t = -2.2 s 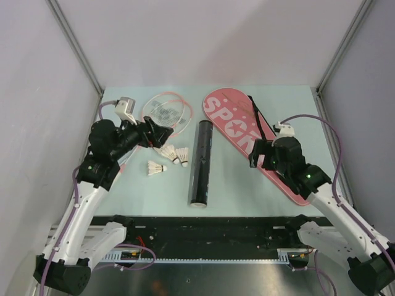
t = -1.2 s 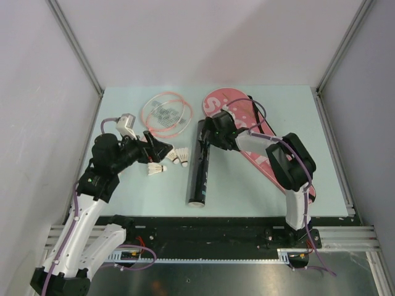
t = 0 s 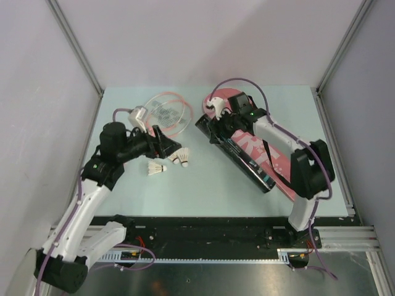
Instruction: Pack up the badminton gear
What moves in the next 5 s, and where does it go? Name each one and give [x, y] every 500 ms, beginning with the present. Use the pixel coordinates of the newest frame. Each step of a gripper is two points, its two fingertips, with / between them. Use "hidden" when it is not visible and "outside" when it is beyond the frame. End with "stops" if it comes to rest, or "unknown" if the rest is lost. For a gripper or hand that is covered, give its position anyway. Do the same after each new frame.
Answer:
black shuttlecock tube: [236, 154] [244, 169] [242, 169] [243, 169] [240, 168] [236, 165] [238, 165] [241, 167] [243, 169] stops
clear round tube lid: [201, 120] [200, 147] [198, 148] [200, 148] [197, 150] [193, 150] [196, 151] [201, 155] stops
robot's left gripper: [167, 143]/[180, 145] [192, 144]/[199, 145] [197, 149]/[200, 151] [196, 154]/[199, 157] [197, 156]/[197, 156] [196, 156]/[196, 156] [192, 156]/[192, 156] [188, 152]/[193, 158] [194, 157]/[198, 162] [202, 162]/[204, 165] [206, 162]/[206, 162]
robot's right gripper: [211, 142]/[218, 133] [216, 169]/[220, 155] [215, 167]/[218, 152] [215, 167]/[218, 152] [214, 168]/[217, 153] [206, 166]/[211, 150] [205, 165]/[210, 149] [215, 169]/[219, 153] [214, 173]/[217, 157] stops

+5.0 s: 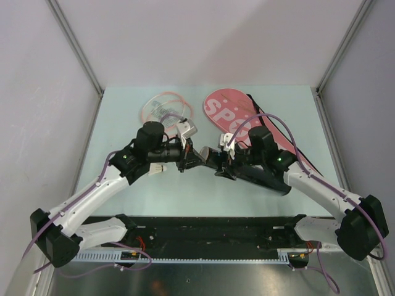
black shuttlecock tube: [246, 171] [245, 171] [245, 170] [245, 171] [244, 171] [244, 169] [257, 164] [261, 163] [257, 164] [254, 165] [252, 166]
clear round tube lid: [204, 155] [205, 156] [205, 157] [205, 158] [204, 158] [186, 149] hidden [209, 176] stops
robot's left gripper: [206, 162]/[206, 162] [184, 156]/[184, 156] [189, 147]/[195, 152] [201, 156]/[204, 157] [200, 155]/[200, 155] [172, 144]/[172, 144] [191, 155]/[191, 155] [199, 169]/[206, 171] [178, 145]/[195, 146] [183, 144]/[195, 147] [186, 149]/[191, 151]
robot's right gripper: [215, 173]/[217, 157] [218, 174]/[220, 157] [217, 173]/[219, 156] [216, 175]/[219, 158] [215, 174]/[218, 157] [218, 171]/[222, 155] [230, 159]/[240, 145] [237, 149]/[250, 136] [233, 155]/[242, 140] [228, 164]/[233, 147] [227, 166]/[232, 149]

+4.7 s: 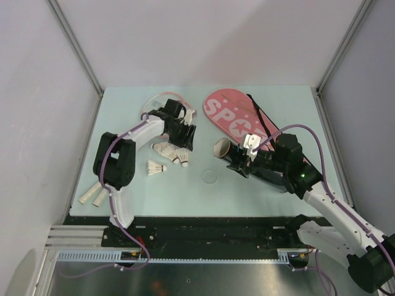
black shuttlecock tube: [253, 165] [251, 166] [248, 165] [240, 161] [237, 158] [239, 153] [246, 154] [248, 157] [251, 161] [253, 164] [253, 167]
white shuttlecock: [183, 156] [183, 153] [187, 133] [201, 134] [214, 133] [228, 123] [234, 125] [234, 129] [232, 134] [234, 138] [232, 142]
white shuttlecock: [171, 154] [172, 154] [177, 152] [187, 151] stops
robot's left gripper: [184, 147]/[192, 150] [190, 151]/[190, 151] [188, 115]/[188, 115] [206, 129]/[206, 129] [218, 132]/[218, 132] [206, 110]/[222, 123] [227, 120]/[229, 121] [233, 126]/[238, 130] [190, 103]/[204, 109] [194, 130]/[207, 138] [189, 135]/[199, 142]
robot's right gripper: [227, 165]/[232, 148] [226, 167]/[230, 150] [223, 167]/[227, 150] [215, 161]/[221, 144] [213, 156]/[220, 139] [222, 142]/[232, 127] [228, 146]/[237, 130] [226, 150]/[235, 134] [229, 153]/[239, 137] [231, 157]/[241, 141] [231, 162]/[239, 145]

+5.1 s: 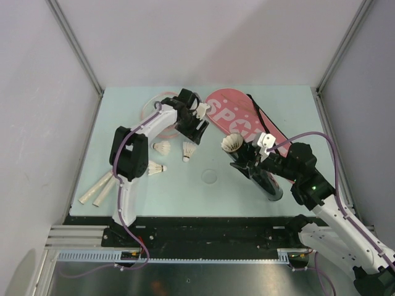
black shuttlecock tube: [253, 167] [252, 168] [248, 166] [244, 161] [242, 159] [242, 160] [242, 160] [244, 161] stops
white shuttlecock: [232, 142] [230, 144] [221, 140] [218, 135] [219, 135] [220, 136] hidden hidden hidden hidden hidden
white shuttlecock: [188, 151] [185, 155] [177, 131] [182, 116] [212, 127] [218, 130] [219, 133] [219, 134] [221, 135] stops
white shuttlecock: [156, 168] [156, 168] [156, 168] [156, 168] [156, 168] [156, 168] [156, 168] [156, 168] [156, 168] [161, 163] [168, 155]
robot's left gripper: [188, 136]/[199, 144] [190, 149]/[193, 152] [184, 125]/[184, 125] [189, 108]/[189, 108] [218, 122]/[218, 122] [222, 128]/[232, 136] [229, 131]/[238, 142] [189, 112]/[198, 123] [140, 155]/[153, 146] [148, 160]/[154, 155] [158, 163]/[158, 163]
robot's right gripper: [231, 162]/[239, 146] [229, 164]/[237, 147] [223, 160]/[230, 144] [218, 154]/[226, 138] [219, 154]/[227, 138] [218, 153]/[226, 136] [218, 154]/[226, 138] [220, 155]/[228, 139] stops

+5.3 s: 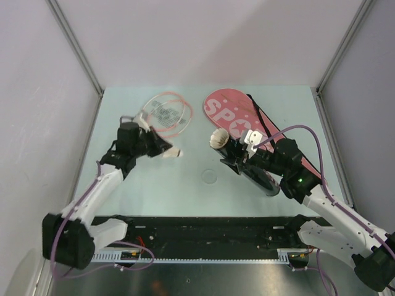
white shuttlecock: [172, 152] [199, 123] [213, 139] [221, 147] [223, 146] [223, 143] [221, 139] [222, 138] [223, 138] [222, 140] [216, 147]
white shuttlecock: hidden [161, 147] hidden hidden hidden hidden [161, 147] [161, 147] hidden [173, 120] [192, 133]
robot's left gripper: [171, 145]/[171, 145] [197, 123]/[197, 123] [220, 143]/[220, 143] [222, 139]/[229, 156] [230, 147]/[234, 165] [191, 117]/[205, 132] [150, 122]/[168, 117] [155, 143]/[170, 141] [157, 146]/[164, 145] [164, 132]/[164, 132] [196, 135]/[196, 135]
robot's right gripper: [221, 158]/[228, 142] [219, 161]/[225, 144] [218, 163]/[225, 145] [220, 164]/[226, 146] [219, 164]/[226, 147] [219, 162]/[226, 145] [221, 157]/[229, 141] [222, 157]/[231, 141] [222, 157]/[231, 141] [222, 158]/[231, 142] [216, 165]/[222, 147]

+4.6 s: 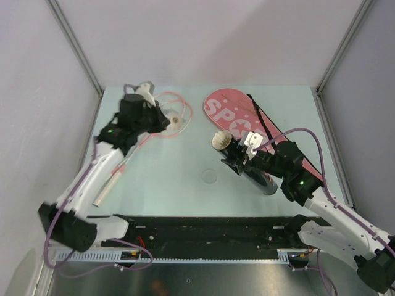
black shuttlecock tube: [245, 163] [241, 165] [240, 166] [242, 166] [243, 168] [242, 173] stops
white shuttlecock: [222, 140] [214, 149] [212, 154] [214, 154] [213, 157] [209, 166] hidden hidden hidden hidden hidden
white shuttlecock: [173, 120] [198, 137] [200, 149] [203, 154] [202, 161] [199, 168] [203, 165] [203, 163] [209, 161] stops
robot's left gripper: [170, 122]/[170, 122] [199, 139]/[199, 139] [197, 147]/[197, 147] [195, 149]/[195, 149] [201, 160]/[201, 160] [196, 165]/[196, 165] [200, 157]/[207, 163] [191, 147]/[202, 155] [206, 151]/[218, 160] [211, 149]/[223, 158] [188, 136]/[205, 149]
robot's right gripper: [222, 159]/[230, 142] [216, 166]/[221, 148] [216, 169]/[221, 151] [215, 171]/[220, 153] [217, 170]/[222, 152] [215, 177]/[218, 159] [213, 176]/[217, 158] [212, 174]/[216, 155] [211, 172]/[216, 154] [213, 170]/[219, 152] [215, 170]/[222, 152]

